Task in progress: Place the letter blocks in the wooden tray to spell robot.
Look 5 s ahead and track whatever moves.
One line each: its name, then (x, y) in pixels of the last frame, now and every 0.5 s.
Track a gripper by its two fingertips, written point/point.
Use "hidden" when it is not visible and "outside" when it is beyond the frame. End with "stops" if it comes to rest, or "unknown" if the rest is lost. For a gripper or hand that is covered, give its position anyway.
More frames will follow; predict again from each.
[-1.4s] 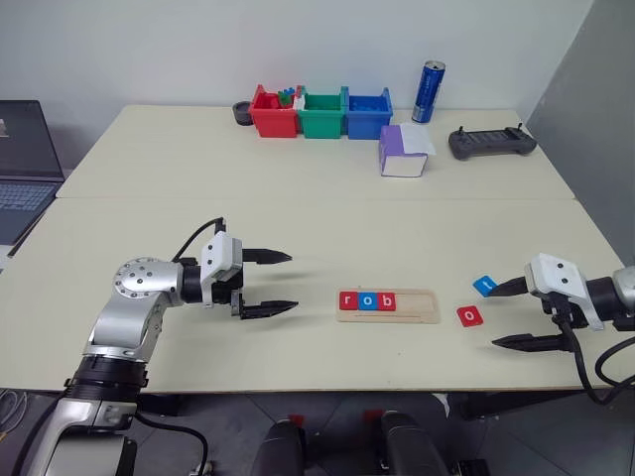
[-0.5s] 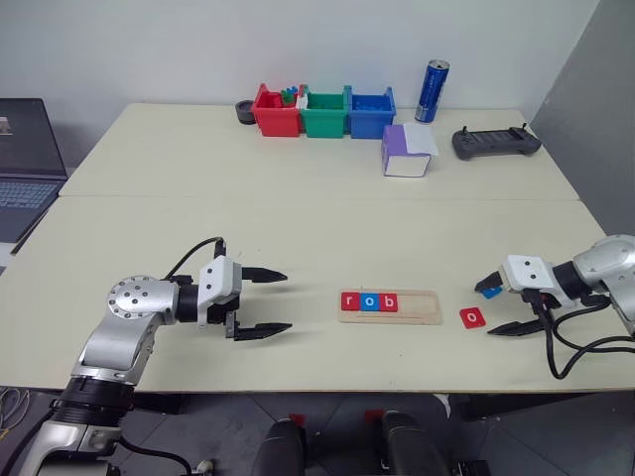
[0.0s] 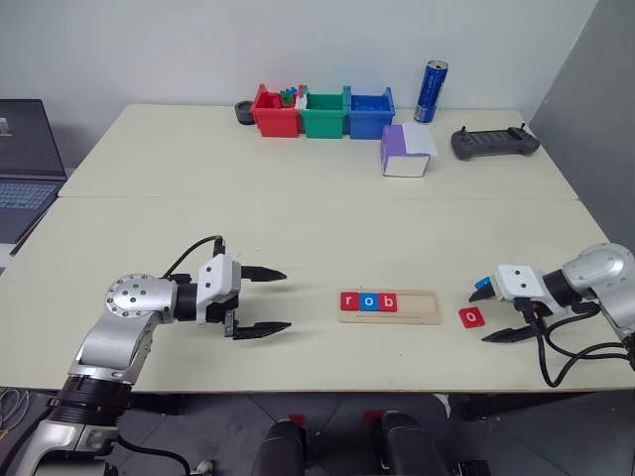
red letter o block: (471, 317) (449, 310) (427, 302) (411, 298) (408, 299) stops
right gripper: (468, 300)/(481, 339) (447, 295)/(457, 327) (426, 290)/(432, 315) (411, 288)/(415, 308) (408, 289)/(412, 309) (407, 291)/(410, 312) (403, 291)/(407, 311) (407, 290)/(410, 311) (407, 290)/(410, 311) (416, 283)/(421, 311) (433, 271)/(439, 310)

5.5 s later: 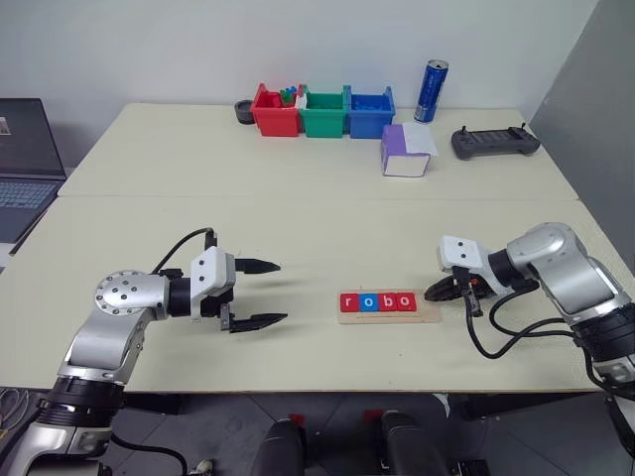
right gripper: (425, 295)/(425, 298) (414, 301)/(415, 305) (421, 292)/(422, 295) (495, 248)/(476, 282) (529, 277)/(498, 297) (500, 287)/(491, 291) (495, 291)/(487, 295) (488, 287)/(480, 291) (480, 284)/(470, 288) (477, 283)/(470, 287) (471, 289)/(466, 293)

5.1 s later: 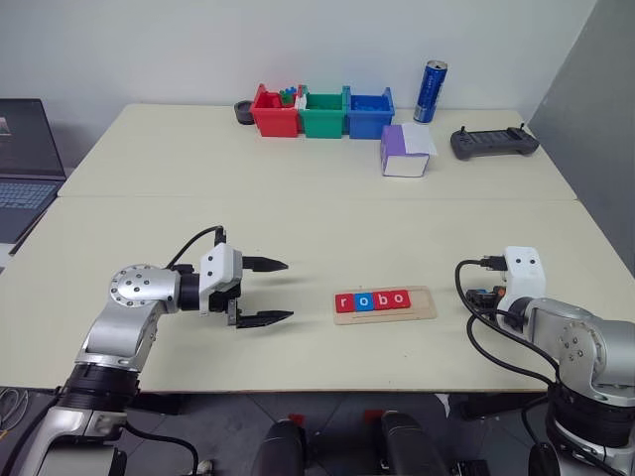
blue letter t block: (479, 297) (478, 297) (477, 297) (477, 297) (471, 289) (462, 279) (434, 293) (420, 299) stops
left gripper: (289, 267)/(294, 312) (288, 269)/(294, 314) (290, 266)/(295, 312) (286, 271)/(292, 317) (281, 269)/(288, 317) (278, 267)/(287, 314) (278, 267)/(287, 314) (279, 270)/(288, 315) (279, 270)/(288, 316) (278, 271)/(287, 317) (277, 276)/(286, 323)
right gripper: (470, 291)/(465, 295) (471, 289)/(460, 295) (491, 284)/(477, 320) (471, 281)/(481, 321) (465, 274)/(472, 306) (459, 268)/(462, 289) (431, 282)/(435, 304) (417, 289)/(423, 310) stops

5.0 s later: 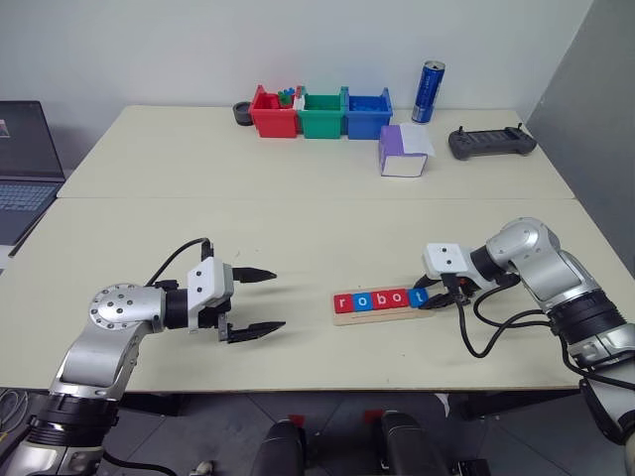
red letter r block: (343, 303) (344, 306) (345, 308) (345, 308) (345, 308) (345, 308) (345, 308) (345, 308) (345, 308) (347, 312) (351, 318)

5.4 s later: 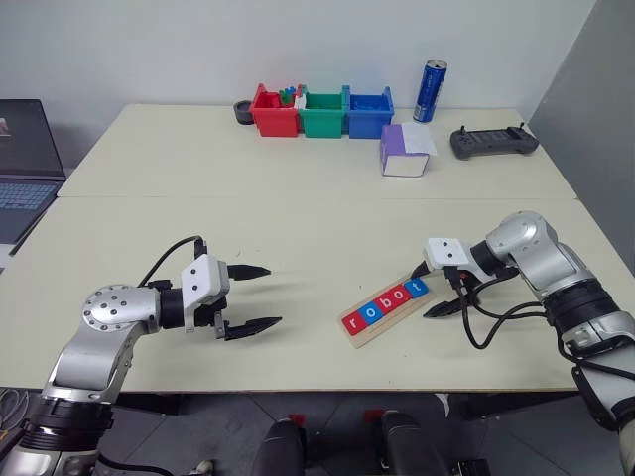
left gripper: (271, 272)/(282, 318) (271, 271)/(282, 318) (271, 271)/(282, 317) (271, 271)/(282, 316) (270, 272)/(281, 318) (270, 274)/(281, 320) (266, 275)/(277, 322) (261, 276)/(274, 323) (257, 276)/(272, 323) (254, 277)/(270, 325) (252, 280)/(268, 328)
right gripper: (411, 278)/(423, 316) (415, 279)/(424, 307) (418, 283)/(423, 299) (422, 287)/(423, 291) (424, 282)/(432, 302) (429, 275)/(444, 316) (410, 274)/(429, 314) (400, 280)/(422, 319) (390, 281)/(412, 319) (384, 281)/(406, 318) (383, 281)/(403, 316)

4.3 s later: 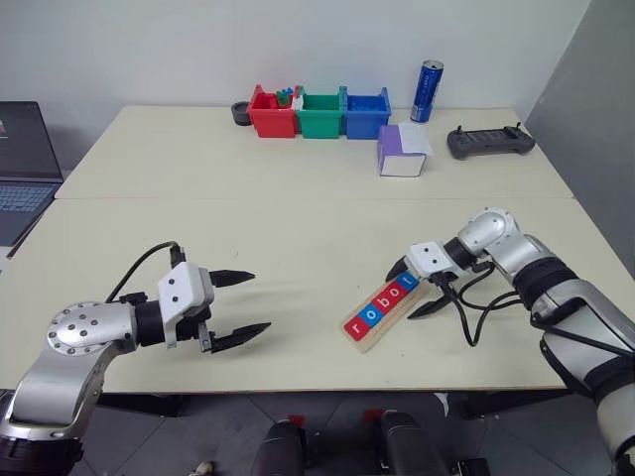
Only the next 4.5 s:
blue letter t block: (407, 282) (408, 283) (408, 284) (413, 284) (422, 284) (420, 292) (415, 295) (416, 296) stops
wooden tray: (385, 309) (383, 307) (380, 306) (382, 299) (388, 291) (384, 295) (380, 299) stops
red letter r block: (356, 328) (352, 323) (347, 318) (346, 306) (349, 287) (345, 287) (341, 292) stops
blue letter o block: (370, 315) (367, 312) (363, 309) (363, 300) (368, 286) (364, 288) (360, 293) stops
red letter b block: (383, 303) (381, 302) (379, 300) (381, 294) (386, 286) (383, 289) (379, 294) stops
right gripper: (385, 281)/(407, 318) (383, 281)/(404, 316) (382, 281)/(401, 314) (386, 277)/(399, 310) (396, 272)/(399, 305) (395, 277)/(394, 312) (391, 281)/(390, 316) (403, 271)/(402, 308) (426, 251)/(423, 292) (460, 255)/(456, 296)

